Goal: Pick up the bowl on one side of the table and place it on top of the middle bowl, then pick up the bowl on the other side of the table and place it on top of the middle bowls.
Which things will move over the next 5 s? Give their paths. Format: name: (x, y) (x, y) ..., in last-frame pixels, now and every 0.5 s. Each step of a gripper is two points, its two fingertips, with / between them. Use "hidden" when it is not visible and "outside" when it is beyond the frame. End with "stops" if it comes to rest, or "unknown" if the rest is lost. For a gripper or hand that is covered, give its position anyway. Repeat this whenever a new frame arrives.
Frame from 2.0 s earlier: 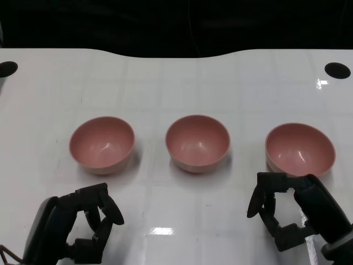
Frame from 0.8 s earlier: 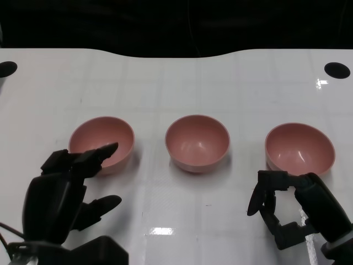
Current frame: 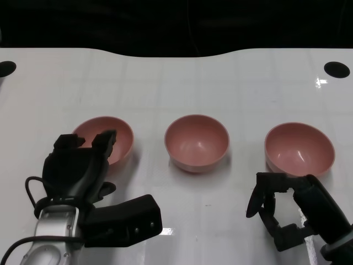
pink bowl: (102, 145) (103, 136) (104, 127) (117, 116) (142, 107) (169, 109) (195, 125) (197, 134) (198, 141) stops
left gripper: (115, 187)/(114, 131) (118, 176)/(119, 133) (120, 165)/(125, 134) (131, 153)/(139, 125) (152, 144)/(160, 115) (173, 146)/(187, 116) (194, 160)/(212, 130) (198, 167)/(219, 119) (199, 174)/(219, 110) (178, 183)/(194, 117) (148, 193)/(162, 161)
right gripper: (259, 209)/(248, 216) (259, 209)/(247, 216) (258, 209)/(246, 216) (257, 209)/(246, 216) (257, 209)/(245, 216) (256, 209)/(244, 217) (255, 211)/(243, 219) (255, 212)/(243, 220) (255, 212)/(243, 221) (255, 213)/(244, 222) (258, 212)/(246, 217)

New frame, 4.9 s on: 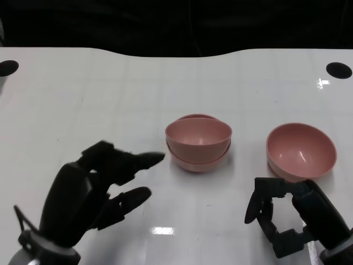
pink bowl: (300, 152) (300, 152) (300, 152) (300, 152) (300, 152) (300, 152) (300, 148) (282, 129) (249, 123) (216, 118) (203, 120)
left gripper: (151, 191)/(164, 155) (136, 202)/(152, 185) (122, 213)/(139, 215) (113, 220)/(131, 232) (112, 221)/(131, 233) (111, 221)/(129, 234) (112, 219)/(130, 232) stops
right gripper: (258, 214)/(246, 222) (261, 204)/(248, 196) (264, 194)/(250, 169) (271, 188)/(256, 144) (285, 193)/(270, 143) (292, 193)/(275, 151) (290, 184)/(279, 158) (276, 165)/(268, 147) (248, 159)/(240, 140) (220, 153)/(212, 133) (210, 154)/(199, 127)

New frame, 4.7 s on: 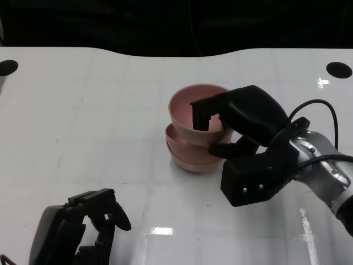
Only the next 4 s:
pink bowl: (203, 115) (203, 122) (202, 129) (202, 134) (202, 133) stops
right gripper: (208, 150)/(201, 130) (212, 157)/(198, 125) (215, 164)/(194, 121) (220, 173)/(194, 122) (230, 190)/(200, 143) (231, 191)/(201, 145) (230, 190)/(205, 139) (244, 205)/(222, 164) (263, 214)/(246, 212)

